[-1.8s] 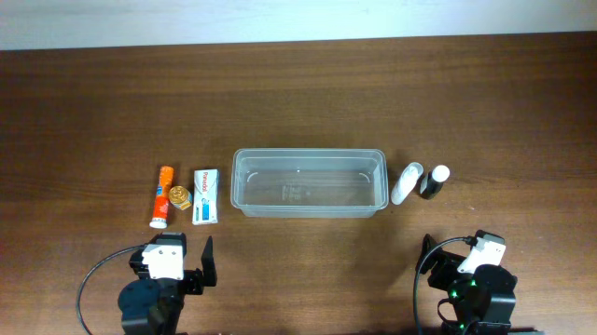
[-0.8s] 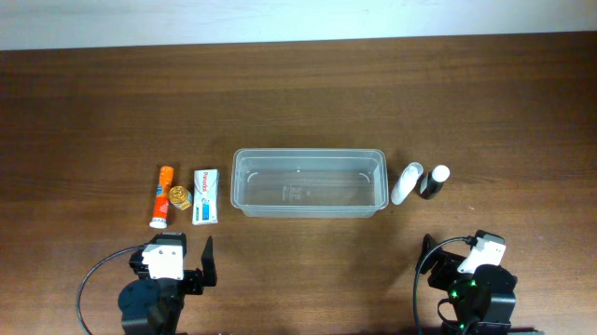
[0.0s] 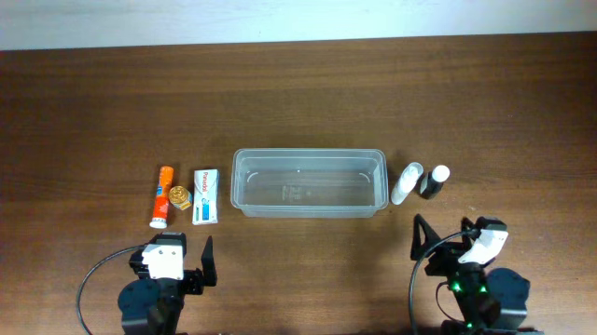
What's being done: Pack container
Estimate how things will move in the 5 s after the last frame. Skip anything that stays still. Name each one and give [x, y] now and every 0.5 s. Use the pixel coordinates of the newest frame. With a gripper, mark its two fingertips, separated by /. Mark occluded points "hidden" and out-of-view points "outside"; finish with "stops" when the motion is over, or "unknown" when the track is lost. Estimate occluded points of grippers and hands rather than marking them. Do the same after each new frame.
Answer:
white plastic bottle: [407, 182] [407, 182] [407, 182] [410, 175] [413, 167] [416, 159] [369, 173] stops
robot's right gripper: [418, 217]/[458, 220] [441, 166]/[489, 173] [414, 152]/[454, 163] [407, 169]/[431, 175] [407, 173]/[416, 175] [417, 145]/[423, 146] [365, 167]/[372, 167] [367, 173]/[377, 172] [367, 161]/[400, 156] [427, 159]/[460, 164] [429, 171]/[453, 177]

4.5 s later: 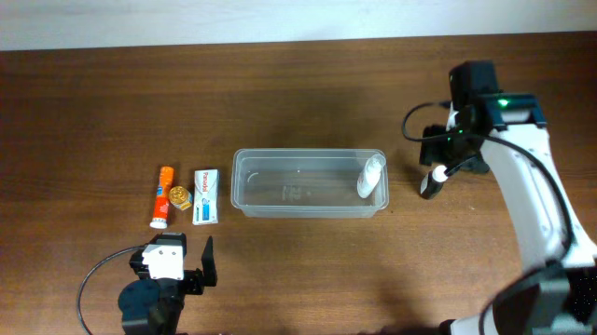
dark bottle with white cap: [434, 181] [434, 181] [433, 181] [434, 177] [427, 160] [378, 167] [348, 173] stops
robot's left gripper: [161, 239]/[209, 240] [161, 239]/[209, 240] [161, 239]/[209, 240] [161, 239]/[209, 240] [161, 239]/[209, 240] [161, 239]/[209, 240] [161, 239]/[209, 240] [160, 236]/[208, 237] [177, 222]/[223, 230] [138, 180]/[191, 176] [120, 168]/[171, 161]
robot's right gripper: [427, 159]/[460, 164] [429, 171]/[453, 177] [430, 172]/[446, 176] [434, 179]/[441, 181] [425, 148]/[431, 149] [343, 167]/[349, 166] [348, 170]/[354, 170] [338, 159]/[359, 158] [449, 116]/[501, 138] [505, 122]/[553, 156] [505, 122]/[553, 156]

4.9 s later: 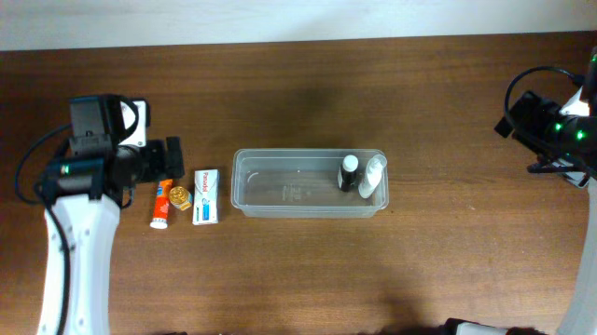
orange tube with white cap: [162, 196] [162, 196] [163, 196] [166, 170] [170, 139] [228, 145] [280, 170] [301, 178] [300, 185] stops
robot's left gripper: [124, 162]/[176, 157] [110, 186]/[157, 180] [129, 201]/[171, 199] [150, 199]/[157, 199] [158, 145]/[167, 145] [273, 138]/[278, 145] [297, 170]/[299, 178] [302, 173]/[303, 185] [291, 146]/[302, 185] [161, 106]/[209, 128] [160, 189]/[201, 189]

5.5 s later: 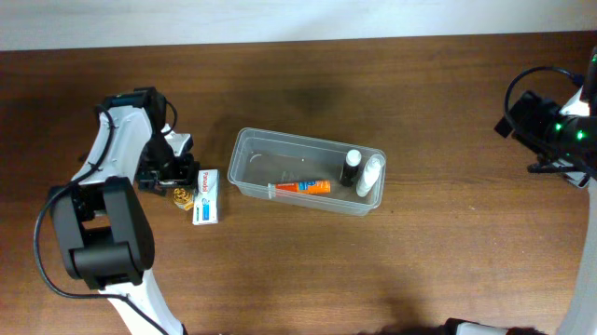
small jar with gold lid: [183, 197] [182, 198] [181, 199] [188, 182] [244, 114] hidden hidden [324, 166] stops
white Panadol box: [206, 196] [206, 196] [206, 196] [206, 196] [206, 196] [206, 196] [206, 196] hidden [206, 196] [206, 196] [217, 175]
robot's left gripper: [168, 196]/[197, 195] [174, 202]/[195, 202] [176, 206]/[195, 205] [168, 190]/[185, 189] [232, 119]/[249, 126] [312, 155]/[325, 165] [320, 162]/[337, 175] [299, 147]/[318, 160] [187, 112]/[229, 122] [178, 187]/[213, 184] [191, 207]/[215, 204]

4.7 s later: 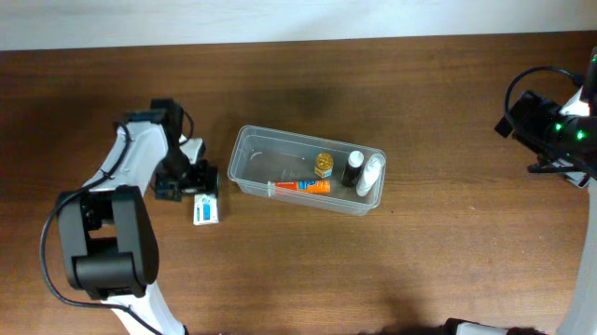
white Panadol box: [206, 196] [224, 161] [243, 126] [267, 143] [279, 165] stops
robot's left gripper: [184, 202]/[217, 199] [193, 206]/[211, 205] [184, 110]/[204, 115] [275, 143]/[278, 160] [266, 127]/[274, 149] [77, 126]/[145, 134] [27, 188]/[102, 175] stops
robot's right gripper: [505, 122]/[553, 156] [505, 122]/[553, 156] [505, 122]/[553, 156] [505, 122]/[553, 156] [505, 122]/[553, 156] [505, 122]/[553, 156] [502, 122]/[550, 155] [450, 136]/[506, 155] [470, 144]/[532, 161] [457, 209]/[506, 228] [442, 230]/[484, 248]

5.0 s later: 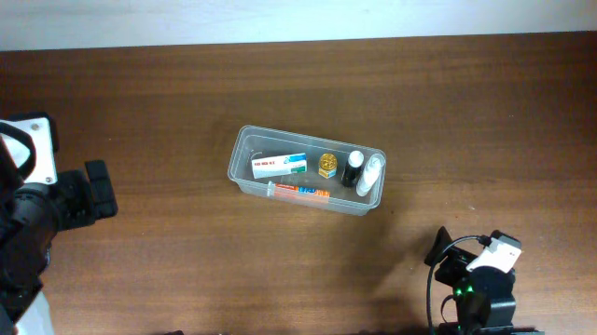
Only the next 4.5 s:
robot's left gripper: [26, 191]/[102, 177] [26, 191]/[102, 176] [26, 191]/[102, 177] [55, 243]/[128, 231] [96, 217]/[159, 210] [153, 230]/[204, 232] [158, 231]/[207, 234] stops

